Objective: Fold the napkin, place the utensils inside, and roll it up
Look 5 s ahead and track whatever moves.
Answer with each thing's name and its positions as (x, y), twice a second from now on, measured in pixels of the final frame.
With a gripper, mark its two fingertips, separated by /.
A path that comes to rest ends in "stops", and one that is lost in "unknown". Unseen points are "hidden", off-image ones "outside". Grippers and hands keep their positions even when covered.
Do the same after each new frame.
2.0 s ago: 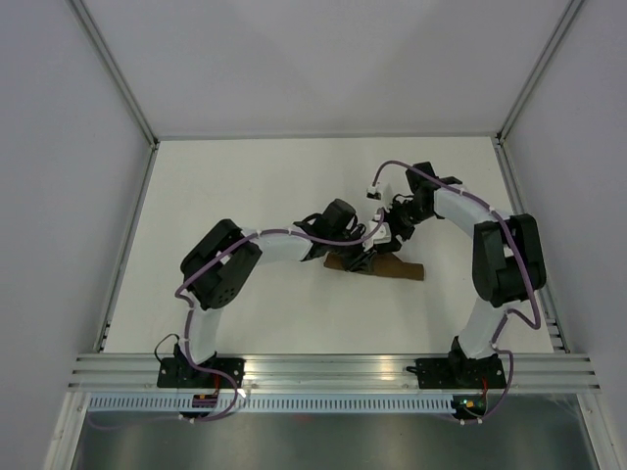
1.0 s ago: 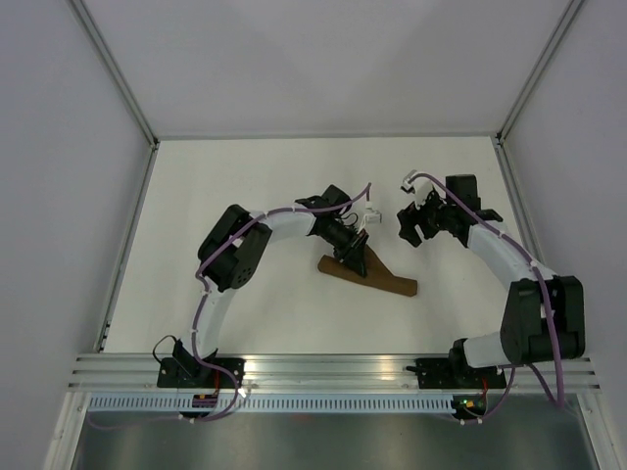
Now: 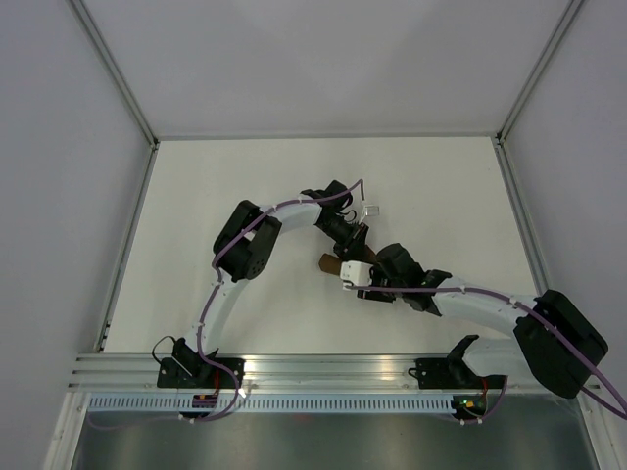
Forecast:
brown napkin roll: (368, 272) (365, 271) (363, 263) (364, 261) (364, 260) (364, 259) (366, 257) (368, 255) (370, 253) (370, 254) (370, 265)
robot's left gripper: (364, 272)/(366, 272) (357, 262)/(363, 263) (326, 220)/(334, 224) (332, 230)/(342, 242) (353, 254)/(358, 269) (355, 254)/(360, 269) (360, 255)/(363, 263) (363, 254)/(364, 262) (364, 251)/(366, 258) (364, 253)/(366, 258) (366, 267)/(367, 270)
robot's right gripper: (372, 288)/(374, 274) (370, 280)/(371, 274) (370, 269)/(370, 264) (370, 262)/(370, 258) (370, 261)/(370, 258) (370, 261)/(370, 258) (370, 262)/(372, 256) (373, 252)/(379, 239) (409, 224)/(421, 210) (385, 262)/(396, 231) (370, 281)/(374, 251)

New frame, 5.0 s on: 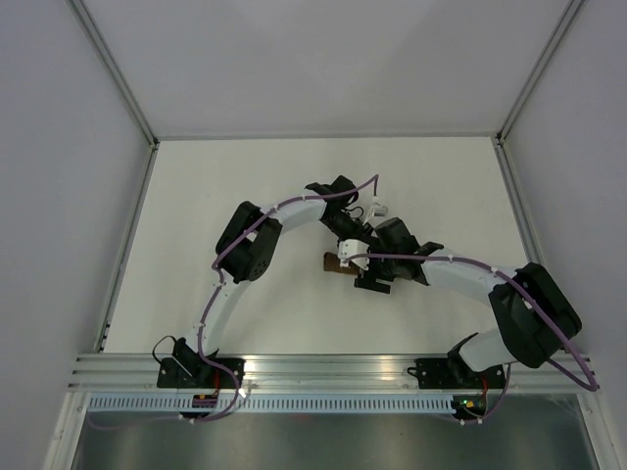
brown napkin roll: (370, 266) (368, 267) (363, 262) (347, 237) (328, 223) (325, 223) stops
robot's left gripper: (365, 268)/(367, 271) (361, 263)/(365, 266) (343, 215)/(348, 216) (312, 196)/(320, 197) (301, 213)/(311, 211) (303, 217)/(312, 214) (309, 209)/(318, 206) (311, 210)/(321, 208) (312, 203)/(322, 201) (302, 190)/(313, 188) (271, 182)/(285, 182)
robot's right gripper: (370, 283)/(373, 253) (369, 276)/(372, 261) (364, 270)/(367, 259) (341, 239)/(350, 232) (321, 225)/(331, 222) (314, 226)/(327, 224) (312, 233)/(324, 231) (319, 236)/(331, 235) (320, 236)/(332, 235) (338, 215)/(351, 214) (397, 176)/(414, 173)

